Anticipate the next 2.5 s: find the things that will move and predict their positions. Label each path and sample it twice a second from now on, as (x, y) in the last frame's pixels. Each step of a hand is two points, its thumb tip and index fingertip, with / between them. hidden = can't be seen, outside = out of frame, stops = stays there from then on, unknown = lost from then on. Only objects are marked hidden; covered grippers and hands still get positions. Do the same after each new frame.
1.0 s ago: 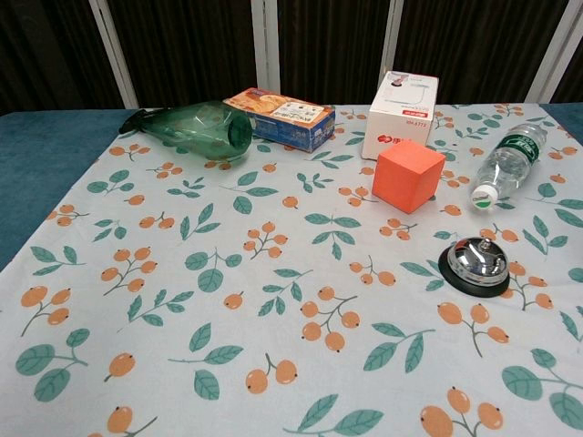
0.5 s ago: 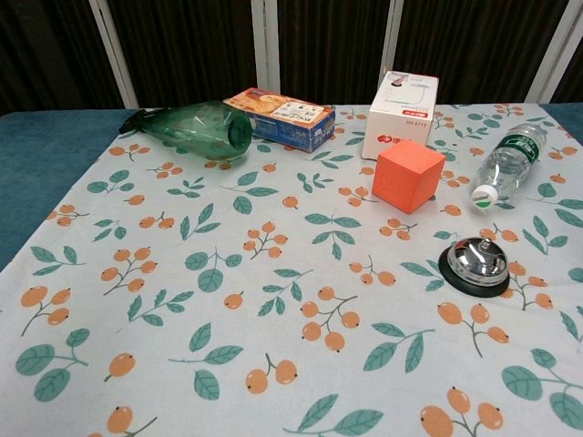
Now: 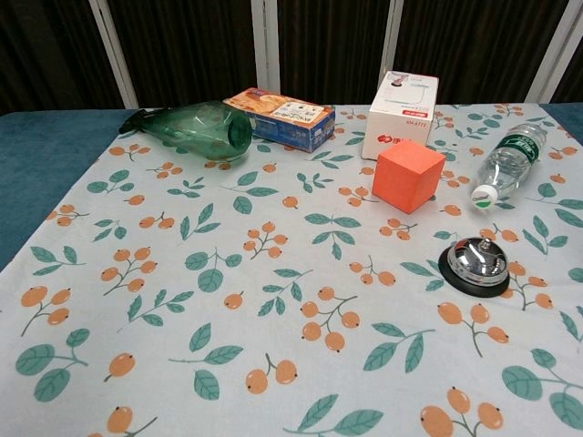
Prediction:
robot hand: outside outside (552, 252)/(493, 207) (539, 273)/(480, 226) (526, 256)/(468, 210) outside

